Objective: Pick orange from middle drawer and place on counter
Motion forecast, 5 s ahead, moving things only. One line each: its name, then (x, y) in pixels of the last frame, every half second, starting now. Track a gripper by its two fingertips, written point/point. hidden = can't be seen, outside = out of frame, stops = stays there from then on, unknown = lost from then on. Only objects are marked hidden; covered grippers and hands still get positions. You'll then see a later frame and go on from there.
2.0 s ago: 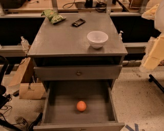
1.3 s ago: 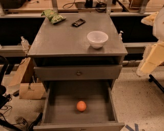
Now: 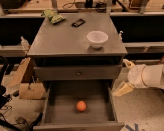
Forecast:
white robot gripper with yellow fingers: (123, 60)/(113, 94) (120, 60)/(110, 95) (114, 65)/(105, 99) (107, 72)/(99, 104) (99, 79)/(93, 109) (93, 84)/(89, 113) (91, 86)/(87, 115) (89, 87)/(86, 115) (86, 89)/(83, 115) (82, 92)/(81, 116) (79, 96)/(78, 116)

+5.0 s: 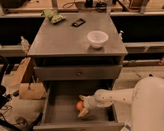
orange: (81, 106) (81, 106) (81, 104) (79, 99) (77, 88) (74, 75) (70, 60) (63, 47) (60, 43) (59, 38) (58, 34)
white robot gripper with yellow fingers: (79, 96)/(78, 116) (77, 99)/(76, 112) (76, 98)/(76, 110) (74, 93)/(74, 105) (71, 81)/(71, 94) (68, 68)/(67, 81) (64, 53)/(62, 67) (58, 40)/(55, 53) (56, 35)/(52, 48) (56, 31)/(51, 42) (56, 26)/(50, 37)

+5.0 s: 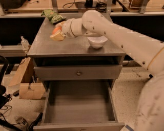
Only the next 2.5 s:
orange: (58, 34) (57, 36) (55, 38) stops
white robot gripper with yellow fingers: (56, 26)/(50, 37) (54, 28)/(49, 38) (53, 31)/(47, 40) (53, 31)/(47, 40) (53, 31)/(47, 40) (57, 28)/(46, 46)

